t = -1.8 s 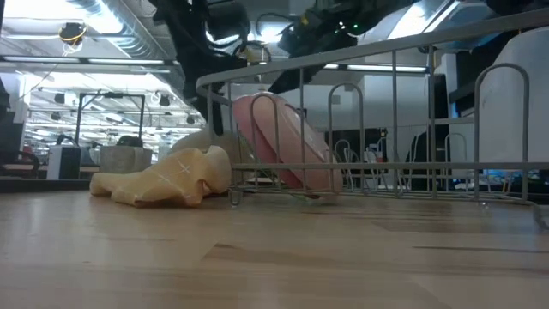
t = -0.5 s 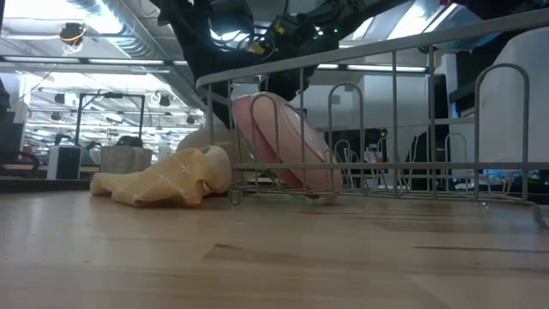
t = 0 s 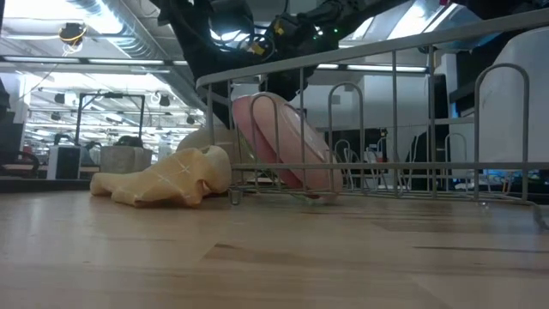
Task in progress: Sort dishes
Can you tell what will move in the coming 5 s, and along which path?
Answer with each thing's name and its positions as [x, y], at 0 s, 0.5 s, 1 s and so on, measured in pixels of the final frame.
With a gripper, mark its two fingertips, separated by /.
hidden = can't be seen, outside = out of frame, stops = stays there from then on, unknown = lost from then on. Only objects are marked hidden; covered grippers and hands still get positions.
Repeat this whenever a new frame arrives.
white deep plate: [216, 156] [216, 156] [216, 156] [216, 156] [219, 155] [222, 154] [222, 154] [224, 154] [228, 155] [226, 152] [222, 140]
robot's left gripper: [230, 127]/[230, 127] [229, 127]/[229, 127] [230, 127]/[230, 127] [230, 127]/[230, 127] [231, 126]/[231, 126] [231, 126]/[231, 126] [229, 127]/[228, 130] [228, 144]/[223, 150] [229, 150]/[228, 152] [229, 148]/[229, 149] [231, 143]/[230, 145]
robot's right gripper: [252, 116]/[250, 117] [246, 119]/[244, 120] [247, 128]/[246, 129] [247, 129]/[245, 130] [245, 137]/[244, 137] [244, 135]/[244, 135] [243, 135]/[243, 135] [243, 134]/[243, 134] [246, 130]/[246, 130] [249, 131]/[248, 131] [260, 131]/[260, 130]

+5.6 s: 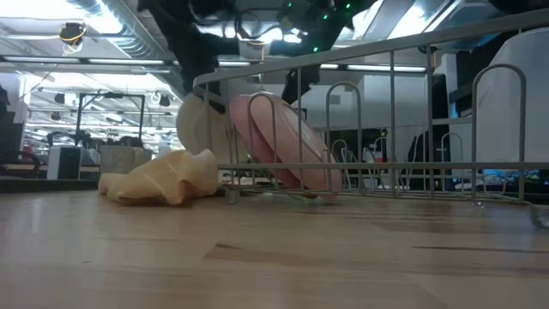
white deep plate: [217, 125] [216, 58] [252, 24] [296, 67] [311, 80] [311, 85] [310, 91] [310, 109] [309, 119] [321, 128] [325, 142]
robot's left gripper: [222, 110]/[222, 111] [210, 34]/[212, 33] outside [291, 26]/[294, 22] [301, 57]/[304, 53] [301, 56]/[304, 53] [299, 58]/[302, 55] [302, 73]/[306, 68] [302, 77]/[308, 71] [303, 78]/[311, 68] [294, 66]/[305, 55]
robot's right gripper: [281, 108]/[281, 106] [318, 46]/[319, 44] [351, 9]/[355, 10] [362, 26]/[364, 28] [368, 63]/[368, 64] [379, 63]/[379, 61] [395, 36]/[397, 35] [397, 33]/[399, 32] [397, 32]/[398, 32] [396, 32]/[397, 32] [400, 27]/[398, 32]

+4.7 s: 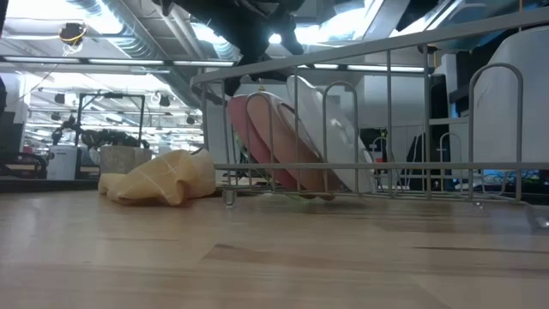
yellow cloth: [162, 179] [162, 179] [162, 179] [162, 179] [162, 179] [160, 185] [147, 175] [74, 144] [73, 148] [76, 157] [74, 166]
robot's left gripper: [300, 80]/[311, 68] [287, 44]/[296, 33] [197, 69]/[202, 63] [159, 141]/[161, 140] [167, 155]/[174, 147] [149, 197]/[159, 194] [150, 181]/[150, 180] outside [59, 109]/[63, 102] [34, 122]/[42, 103] [83, 90]/[92, 72]
robot's right gripper: [397, 32]/[397, 32] [404, 29]/[399, 38] [405, 95]/[399, 105] [385, 88]/[380, 97] [385, 88]/[380, 97] [384, 87]/[379, 97] [384, 87]/[379, 97] [384, 87]/[379, 97] [384, 87]/[379, 97] [385, 86]/[380, 96] [393, 89]/[387, 100]

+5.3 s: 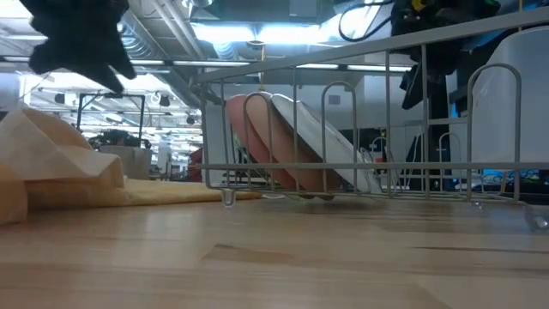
white plate with stamped base: hidden hidden hidden hidden hidden hidden hidden hidden [197, 175] [198, 164] [201, 147]
robot's left gripper: [125, 90]/[135, 79] [157, 95]/[167, 93] [187, 100]/[193, 105] [191, 140]/[191, 148] [184, 164]/[181, 172] [180, 176]/[175, 183] [185, 188]/[179, 197] [182, 190]/[181, 192] [188, 167]/[188, 167] [190, 136]/[190, 136] [192, 126]/[192, 126]
robot's right gripper: [408, 98]/[403, 108] [410, 99]/[404, 109] [410, 99]/[404, 109] [410, 99]/[404, 109] [409, 99]/[403, 109] [409, 99]/[403, 109] [402, 96]/[397, 106] [402, 96]/[397, 106] [388, 89]/[383, 99] [352, 64]/[349, 73] [307, 73]/[306, 79]

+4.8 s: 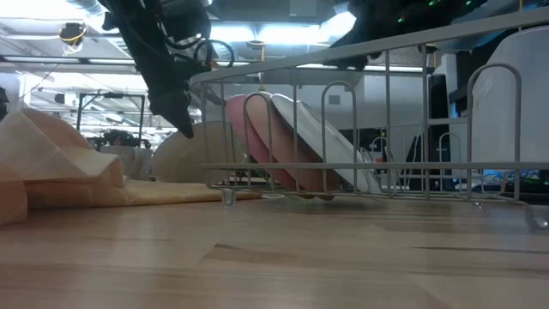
white plate with stamped base: [198, 157] [206, 131] [213, 105] [221, 82] [229, 71] [231, 67] [235, 59] [236, 57] [236, 55] [235, 53] [230, 47]
robot's left gripper: [191, 134]/[191, 134] [191, 103]/[191, 103] [190, 70]/[190, 70] [196, 47]/[196, 47] [202, 38]/[202, 38] [210, 26]/[210, 26] [214, 17]/[214, 17] [215, 22]/[215, 20] [224, 53]/[224, 54] stops
robot's right gripper: [322, 56]/[321, 64] [293, 89]/[294, 91] [278, 54]/[279, 56] [279, 37]/[276, 40] [269, 47]/[265, 46] [264, 56]/[260, 53] [263, 58]/[261, 57] [258, 49]/[257, 48] [253, 28]/[252, 27] [254, 31]/[253, 31] [256, 41]/[256, 38]

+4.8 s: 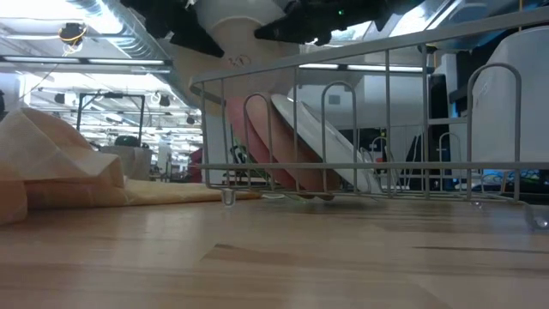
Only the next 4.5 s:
white plate with stamped base: [235, 52] [223, 40] [213, 35] [240, 14] [278, 9] [301, 44] [333, 65] [328, 93] [338, 118] [350, 130]
robot's left gripper: [223, 54]/[223, 54] [216, 37]/[216, 37] [198, 27]/[198, 26] outside outside [290, 15]/[292, 10] [322, 38]/[324, 33] [319, 61]/[322, 58] [328, 86]/[331, 83] [331, 88]/[338, 81]
robot's right gripper: [255, 35]/[254, 34] [256, 25]/[260, 20] [289, 19]/[292, 10] [332, 27]/[334, 15] [373, 26]/[378, 15] [409, 33]/[414, 32] [417, 34]/[420, 39] [419, 72]/[420, 77] [423, 80]/[421, 86] [422, 78]/[420, 85]

